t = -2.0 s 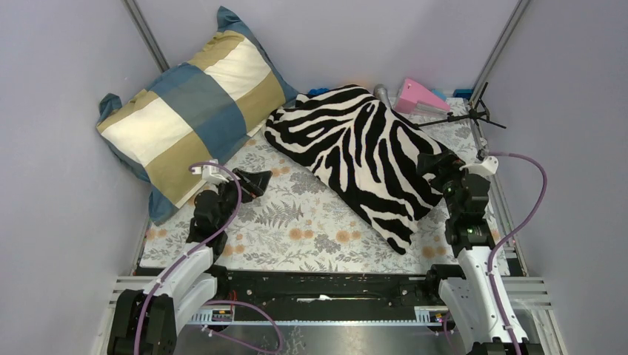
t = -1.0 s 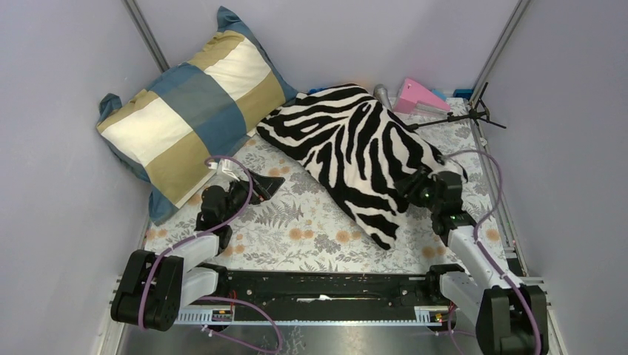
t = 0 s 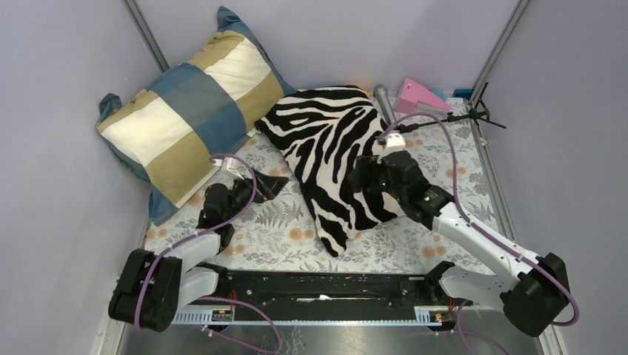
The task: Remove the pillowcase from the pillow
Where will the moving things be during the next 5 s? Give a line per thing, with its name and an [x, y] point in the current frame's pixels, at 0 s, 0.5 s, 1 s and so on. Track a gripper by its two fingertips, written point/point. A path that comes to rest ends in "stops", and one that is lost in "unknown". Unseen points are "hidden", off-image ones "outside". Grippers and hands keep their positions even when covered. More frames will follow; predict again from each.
zebra and grey pillowcase: [338, 161] [338, 161] [318, 163] [317, 166] [320, 170] [312, 178] [303, 185] [297, 190] [297, 190] [312, 190] [364, 188]
robot's left gripper: [275, 180]/[288, 178] [292, 184]/[306, 183] [273, 175]/[290, 172] [262, 182]/[281, 176] [257, 185]/[276, 177] [289, 190]/[311, 191] [261, 203]/[287, 196] [253, 219]/[278, 209] [257, 223]/[281, 213] [260, 221]/[285, 213] [279, 209]/[305, 206]
robot's right gripper: [350, 177]/[376, 172] [388, 185]/[412, 194] [336, 207]/[347, 204] [340, 192]/[364, 188] [363, 192]/[373, 193] [317, 222]/[328, 214] [334, 212]/[357, 206] [335, 201]/[356, 204] [338, 161]/[354, 168] [350, 164]/[350, 164] [401, 114]/[401, 114]

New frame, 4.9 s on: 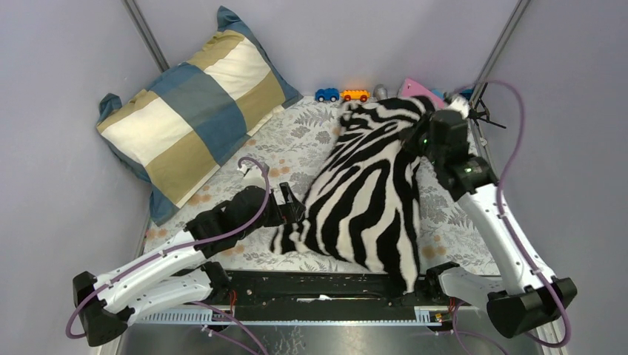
zebra and grey pillowcase: [367, 190] [352, 180] [341, 184] [337, 187] [330, 190] [314, 197] [305, 201] [305, 201] [315, 200] [327, 202] [327, 203]
robot's left gripper: [278, 210]/[304, 207] [272, 210]/[297, 204] [242, 208]/[266, 195] [277, 217]/[303, 212] [271, 222]/[290, 209] [245, 205]/[266, 189] [245, 231]/[263, 211] [254, 231]/[272, 212] [258, 214]/[277, 196] [273, 150]/[294, 138] [296, 159]/[320, 153]
robot's right gripper: [401, 133]/[401, 133] [297, 120]/[316, 120] [323, 153]/[350, 148] [364, 186]/[391, 189] [345, 206]/[368, 206] [316, 221]/[336, 213] [340, 150]/[363, 153] [350, 154]/[356, 153] [348, 180]/[348, 180] [350, 207]/[350, 207] [353, 196]/[381, 192]

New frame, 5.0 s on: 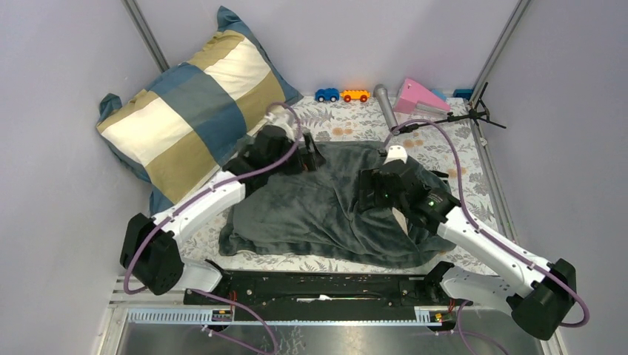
zebra and grey pillowcase: [327, 203] [327, 203] [321, 201] [308, 203] [300, 205] stops
cream pillow with yellow band: [332, 201] [332, 201] [327, 200] [311, 201] [302, 202] stops
robot's left gripper: [302, 165]/[326, 161] [345, 201]/[363, 205] [347, 205]/[347, 206] [303, 197]/[303, 197] [288, 198]/[288, 198] [291, 200]/[292, 200] [300, 203]/[315, 206] [320, 190]/[336, 194] [328, 198]/[340, 202] [324, 195]/[337, 198] [337, 202]/[343, 205]
robot's right gripper: [357, 194]/[386, 190] [402, 180]/[433, 187] [391, 196]/[419, 202] [370, 209]/[394, 216] [356, 212]/[376, 222] [356, 192]/[375, 204] [359, 176]/[379, 186] [367, 196]/[382, 202] [369, 202]/[375, 206] [360, 182]/[366, 186] [359, 179]/[374, 187]

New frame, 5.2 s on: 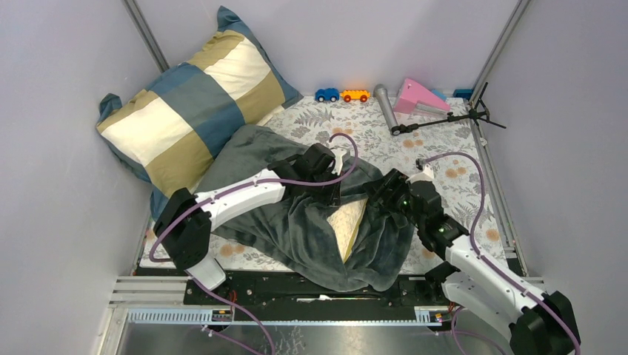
zebra and grey pillowcase: [299, 207] [299, 207] [300, 207] [303, 205] [308, 204] [313, 206] [317, 205] [332, 200] [318, 206] [316, 201] [316, 198]
cream pillow with yellow band: [301, 203] [302, 203] [305, 203] [314, 203] [324, 203] [331, 205] [336, 205] [360, 204] [344, 209] [343, 207] [351, 205]
robot's left gripper: [340, 204]/[340, 204] [339, 178]/[339, 178] [328, 174]/[328, 174] [320, 178]/[320, 178] [293, 177]/[300, 176] [247, 189]/[273, 179] [253, 196]/[253, 196] [231, 194]/[231, 194] [223, 197]/[223, 197] [226, 195]/[226, 195] [204, 200]/[204, 200]
robot's right gripper: [364, 184]/[379, 192] [356, 196]/[374, 204] [349, 208]/[364, 219] [354, 207]/[354, 207] [382, 197]/[382, 197] [386, 202]/[386, 202] [389, 203]/[389, 203] [424, 195]/[424, 195] [401, 200]/[401, 200] [397, 193]/[397, 193] [422, 194]/[422, 194]

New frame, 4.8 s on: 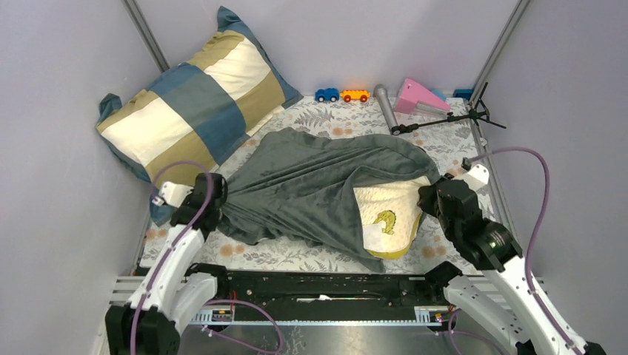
zebra and grey pillowcase: [322, 193] [306, 204] [302, 204] [299, 205] [295, 204] [283, 204] [277, 205] [271, 206] [271, 213] [280, 199] [278, 195]
cream pillow with yellow band: [360, 202] [339, 210] [321, 211] [317, 211] [309, 209] [294, 208] [287, 211] [288, 221] [293, 220] [298, 185] [311, 193]
robot's left gripper: [209, 198]/[209, 198] [206, 194]/[207, 192] [254, 178]/[271, 170] [343, 208]/[367, 221] [353, 216]/[363, 220] [329, 215]/[330, 215] [319, 215]/[320, 215] [314, 236]/[315, 236] [305, 227]/[306, 227] [327, 171]/[328, 171] [326, 172]/[352, 178]
robot's right gripper: [424, 188]/[424, 188] [388, 199]/[388, 199] [364, 200]/[364, 200] [362, 200]/[362, 200] [363, 200]/[367, 201] [360, 195]/[383, 201] [363, 190]/[363, 190] [373, 184]/[373, 184] [365, 189]/[365, 189] [371, 190]/[396, 194] [377, 188]/[401, 191]

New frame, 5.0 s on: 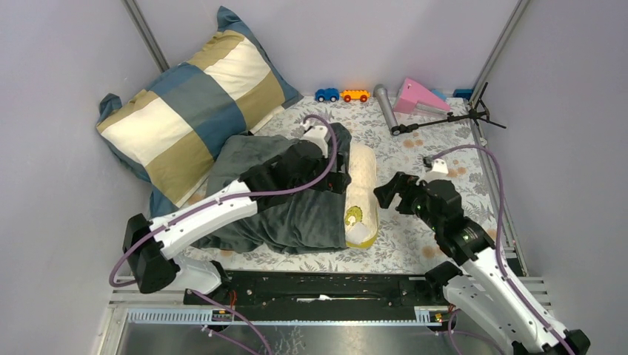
zebra and grey pillowcase: [278, 195] [283, 194] [283, 194] [285, 192] [287, 194] [287, 193] [287, 193] [286, 193] [284, 192] [289, 188] [295, 186]
cream pillow with yellow band: [312, 194] [313, 194] [315, 194] [349, 189] [347, 190] [345, 190] [348, 195] [347, 197] [345, 199] [350, 194] [355, 191]
robot's left gripper: [322, 173]/[349, 178] [272, 188]/[300, 187] [291, 205]/[291, 205] [236, 198]/[236, 198] [242, 202]/[259, 194] [243, 199]/[267, 186] [292, 225]/[315, 223] [306, 239]/[332, 238] [296, 241]/[315, 232] [292, 228]/[293, 227] [261, 205]/[261, 205]
robot's right gripper: [374, 190]/[398, 193] [357, 206]/[373, 209] [366, 205]/[366, 205] [410, 196]/[410, 196] [398, 194]/[401, 195] [372, 188]/[398, 192] [368, 188]/[394, 187] [352, 230]/[378, 221] [358, 228]/[358, 228] [360, 222]/[360, 222] [398, 193]/[398, 193]

